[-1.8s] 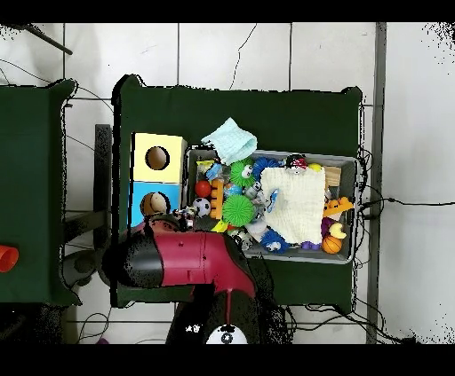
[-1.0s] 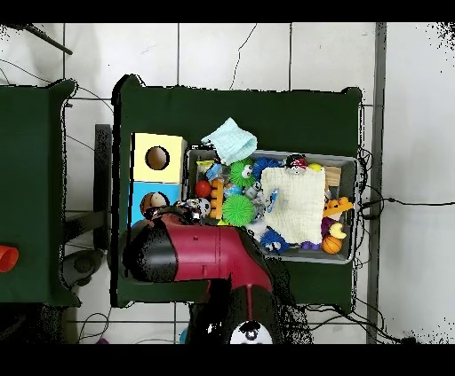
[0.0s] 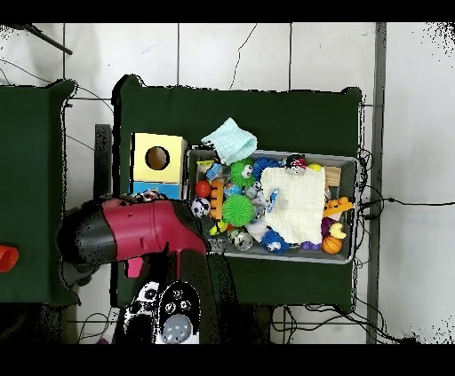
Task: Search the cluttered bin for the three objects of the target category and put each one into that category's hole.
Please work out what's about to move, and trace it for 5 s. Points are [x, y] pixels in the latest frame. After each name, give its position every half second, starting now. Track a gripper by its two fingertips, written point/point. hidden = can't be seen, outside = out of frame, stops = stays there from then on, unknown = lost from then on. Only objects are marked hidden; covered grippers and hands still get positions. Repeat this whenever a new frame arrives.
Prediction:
small grey patterned toy: [151, 196] hidden hidden hidden hidden hidden hidden hidden hidden hidden [157, 156]
gripper: [144, 197]/[144, 197] [139, 190]/[139, 190] [140, 183]/[140, 183] [140, 177]/[140, 177] [136, 173]/[136, 173] [132, 167]/[132, 167] [134, 165]/[134, 165] [147, 160]/[147, 160] stops

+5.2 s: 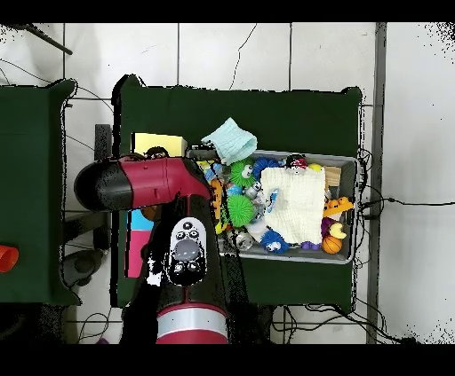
gripper: [150, 158]/[150, 158] [150, 156]/[150, 156] [151, 155]/[151, 155] [151, 155]/[151, 155] [151, 155]/[151, 155] [151, 155]/[151, 155] [149, 154]/[164, 152] [149, 154]/[164, 152] [148, 156]/[163, 154] [144, 168]/[160, 167] [138, 162]/[154, 160]

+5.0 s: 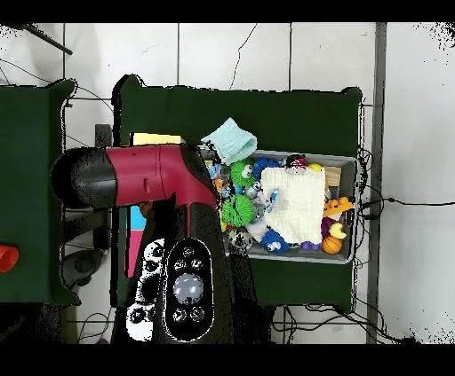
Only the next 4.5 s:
gripper: [138, 162]/[154, 160] [138, 154]/[155, 153] [169, 141]/[186, 141] [208, 144]/[224, 146] [205, 152]/[220, 153] [197, 165]/[213, 165] [209, 166]/[224, 166] [228, 166]/[243, 167] [224, 165]/[240, 164] [221, 163]/[237, 163]

